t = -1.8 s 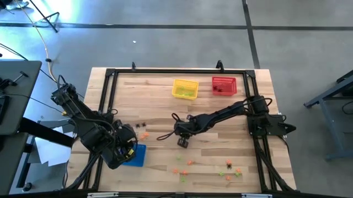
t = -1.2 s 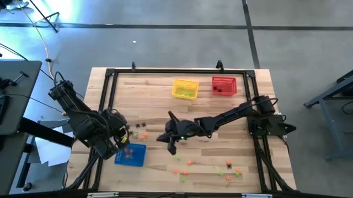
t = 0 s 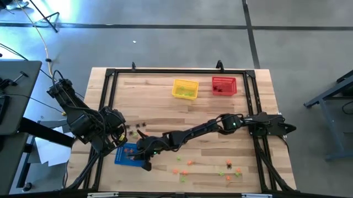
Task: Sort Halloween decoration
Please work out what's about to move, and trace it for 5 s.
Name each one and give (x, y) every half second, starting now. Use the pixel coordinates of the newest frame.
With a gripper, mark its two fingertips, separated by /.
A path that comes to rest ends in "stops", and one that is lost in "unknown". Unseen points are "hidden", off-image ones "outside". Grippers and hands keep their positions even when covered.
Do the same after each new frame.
robot's right gripper: (134, 159)/(134, 157) (135, 159)/(136, 155) (138, 154)/(138, 149) (135, 158)/(133, 153) (135, 150)/(134, 145) (169, 139)/(170, 134) (189, 156)/(190, 151) (189, 164)/(190, 159) (188, 164)/(189, 159) (190, 165)/(190, 160) (190, 163)/(190, 162)

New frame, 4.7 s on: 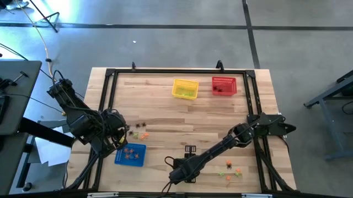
robot's left gripper: (127, 126)/(129, 129) (127, 126)/(129, 129) (126, 126)/(128, 130) (126, 126)/(128, 130) (126, 126)/(128, 130) (126, 126)/(128, 130) (127, 127)/(128, 130) (131, 130)/(133, 134) (131, 133)/(132, 136) (133, 129)/(134, 133) (133, 129)/(134, 133)
robot's right gripper: (190, 165)/(190, 160) (190, 162)/(190, 162) (187, 150)/(187, 150) (140, 155)/(140, 155) (135, 153)/(135, 153) (136, 157)/(137, 152) (170, 165)/(171, 161) (185, 170)/(186, 166) (181, 178)/(182, 175) (185, 172)/(186, 169) (184, 173)/(185, 169)

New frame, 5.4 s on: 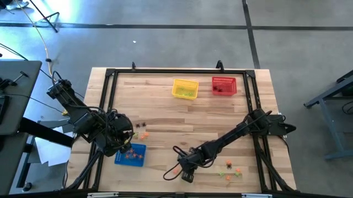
robot's left gripper: (133, 129)/(134, 133) (132, 130)/(134, 134) (132, 130)/(134, 134) (132, 130)/(134, 134) (132, 130)/(134, 134) (132, 130)/(134, 134) (132, 131)/(133, 135) (130, 129)/(132, 132) (140, 126)/(141, 130) (143, 123)/(144, 126) (143, 119)/(144, 122)
robot's right gripper: (185, 172)/(185, 170) (186, 173)/(186, 173) (183, 170)/(183, 170) (157, 154)/(157, 154) (139, 156)/(139, 156) (132, 159)/(132, 159) (133, 157)/(133, 153) (163, 156)/(163, 151) (185, 158)/(186, 153) (186, 152)/(187, 147) (185, 156)/(186, 151)

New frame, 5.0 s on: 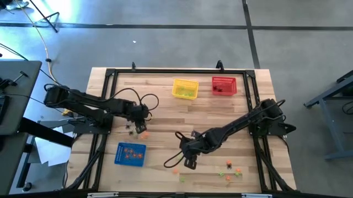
robot's left gripper: (143, 119)/(144, 122) (144, 122)/(145, 125) (144, 124)/(144, 124) (155, 120)/(155, 120) (175, 107)/(175, 107) (198, 87)/(198, 87) (211, 82)/(211, 82) (217, 81)/(217, 81) (219, 80)/(220, 80) (220, 79)/(221, 83) (206, 96)/(206, 99)
robot's right gripper: (185, 156)/(186, 151) (185, 156)/(187, 151) (185, 156)/(186, 151) (186, 158)/(187, 153) (194, 158)/(196, 153) (207, 154)/(210, 150) (225, 145)/(230, 142) (227, 143)/(231, 141) (227, 143)/(231, 141) (226, 143)/(231, 141) (223, 140)/(227, 137)

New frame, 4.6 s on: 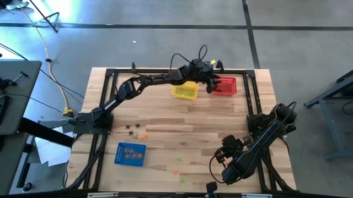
orange toy spider: (228, 161) hidden hidden (229, 162) hidden hidden hidden hidden hidden hidden (180, 132)
robot's left gripper: (220, 78)/(221, 81) (199, 104)/(198, 107) (181, 116)/(180, 120) (165, 132)/(165, 137) (167, 136)/(167, 140) (168, 138)/(169, 143) (168, 138)/(168, 142) (168, 137)/(169, 141) (168, 138)/(168, 142) (161, 131)/(162, 135) (172, 134)/(173, 139)
robot's right gripper: (226, 143)/(231, 141) (220, 137)/(225, 134) (210, 135)/(214, 132) (210, 142)/(213, 138) (226, 161)/(230, 158) (227, 164)/(231, 160) (224, 165)/(227, 163) (224, 157)/(224, 157) (219, 129)/(219, 129) (188, 131)/(188, 131) (179, 130)/(179, 130)

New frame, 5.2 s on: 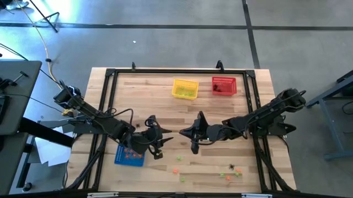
orange toy spider: (180, 132) (178, 131) (177, 131) (177, 131) (177, 130) (178, 129) (175, 127) (155, 146) (134, 155) hidden hidden
robot's left gripper: (172, 132)/(173, 138) (175, 130)/(177, 138) (179, 124)/(181, 133) (181, 127)/(182, 131) (182, 130)/(182, 130) (182, 130)/(182, 130) (181, 130)/(181, 130) (157, 144)/(157, 144) (126, 156)/(126, 156) (124, 155)/(126, 157) (137, 144)/(139, 147)
robot's right gripper: (180, 132)/(180, 132) (178, 131)/(178, 131) (177, 131)/(177, 131) (177, 131)/(177, 131) (177, 132)/(177, 130) (177, 130)/(179, 125) (182, 126)/(184, 121) (195, 129)/(197, 124) (197, 130)/(199, 125) stops

